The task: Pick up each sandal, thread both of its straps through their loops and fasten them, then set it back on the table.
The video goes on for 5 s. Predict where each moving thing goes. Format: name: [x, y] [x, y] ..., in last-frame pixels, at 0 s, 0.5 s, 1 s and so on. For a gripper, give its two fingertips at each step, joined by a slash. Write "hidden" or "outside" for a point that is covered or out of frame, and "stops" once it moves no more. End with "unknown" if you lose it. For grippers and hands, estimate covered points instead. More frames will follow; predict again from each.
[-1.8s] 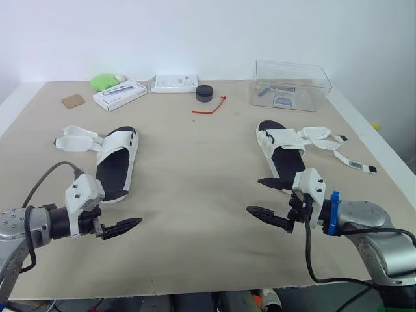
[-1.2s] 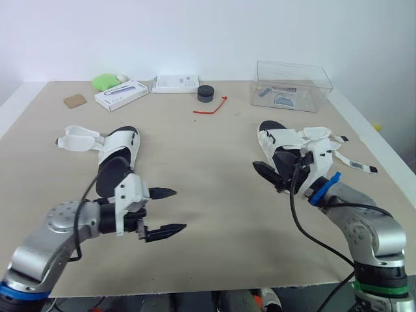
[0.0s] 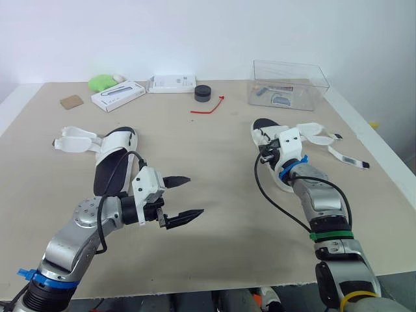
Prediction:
white and black strapped sandal: [283, 150] [248, 174] [231, 194] [224, 204] [222, 205] [222, 205] stops
left gripper: [204, 210]/[191, 179] [187, 207]/[175, 176] [184, 212]/[173, 180] [184, 214]/[173, 181] [181, 207]/[170, 176] [181, 195]/[175, 178] [183, 200]/[179, 186] [185, 205]/[182, 195] [188, 210]/[186, 204] [190, 212]/[189, 209] [191, 212]/[190, 208]
right gripper: [259, 147]/[268, 142] [238, 189]/[243, 181] [228, 214]/[231, 204] [230, 233]/[227, 206] [241, 229]/[236, 196] [237, 196]/[240, 174] [232, 179]/[234, 165] [227, 163]/[229, 155] [221, 147]/[223, 145] [217, 147]/[218, 149] [212, 173]/[213, 172]

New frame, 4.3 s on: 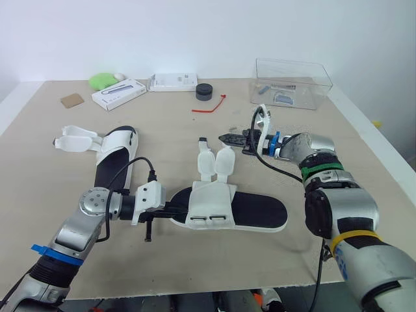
left gripper: [189, 213]/[188, 209] [190, 212]/[189, 208] [191, 212]/[190, 208] [192, 211]/[191, 208] [192, 211]/[191, 207] [190, 210]/[190, 207] [190, 207]/[190, 204] stops
right gripper: [218, 137]/[220, 140] [214, 163]/[215, 163] [209, 188]/[210, 186] [231, 197]/[230, 171] [226, 252]/[225, 218] [206, 257]/[212, 229] [194, 244]/[202, 225] [199, 226]/[201, 225] [215, 185]/[216, 186] [223, 188]/[224, 189] [221, 196]/[222, 197]

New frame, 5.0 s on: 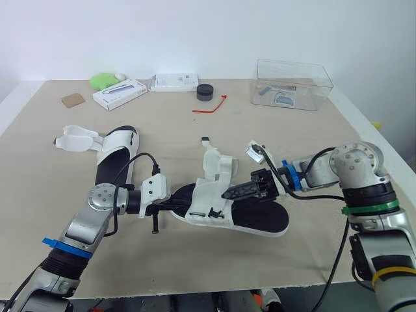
white and black strapped sandal: [226, 203] [227, 209] [228, 212] [229, 213] [229, 214] [229, 214] [229, 214] [229, 214] [228, 211] [221, 197] [223, 191]
right gripper: [221, 196]/[222, 197] [223, 201]/[224, 202] [222, 208]/[223, 208] [216, 219]/[218, 218] [213, 225]/[214, 223] [215, 222]/[218, 217] [217, 220]/[222, 212] [224, 226]/[233, 209] [214, 248]/[222, 227] [207, 232]/[216, 217] [211, 234]/[213, 232]

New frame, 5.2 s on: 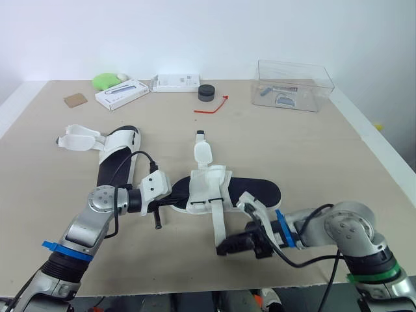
right gripper: [216, 250]/[218, 248] [223, 257]/[227, 239] [236, 237]/[234, 206] [226, 230]/[214, 207] [219, 232]/[206, 216] [211, 230]/[206, 225] [205, 183]/[205, 180] [207, 167]/[208, 164] [211, 168]/[213, 166] [207, 155]/[214, 150] [206, 155]/[209, 152]

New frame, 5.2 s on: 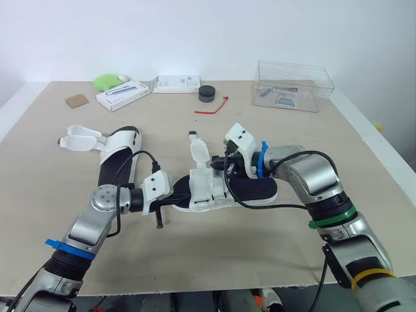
right gripper: [210, 164]/[212, 162] [199, 159]/[203, 158] [188, 153]/[194, 154] [178, 145]/[186, 148] [174, 130]/[180, 133] [172, 124]/[176, 126] [180, 153]/[182, 153] [188, 183]/[188, 180] [213, 197]/[202, 170] [224, 245]/[221, 208] [198, 239]/[210, 215]

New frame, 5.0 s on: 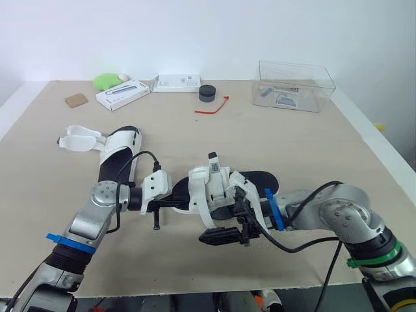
right gripper: [198, 239]/[210, 215] [200, 226]/[202, 224] [195, 218]/[197, 217] [200, 183]/[201, 184] [201, 184]/[202, 184] [200, 184]/[201, 185] [199, 190]/[201, 190] [197, 192]/[200, 192] [193, 183]/[195, 182] [197, 192]/[199, 190] [198, 198]/[200, 196]

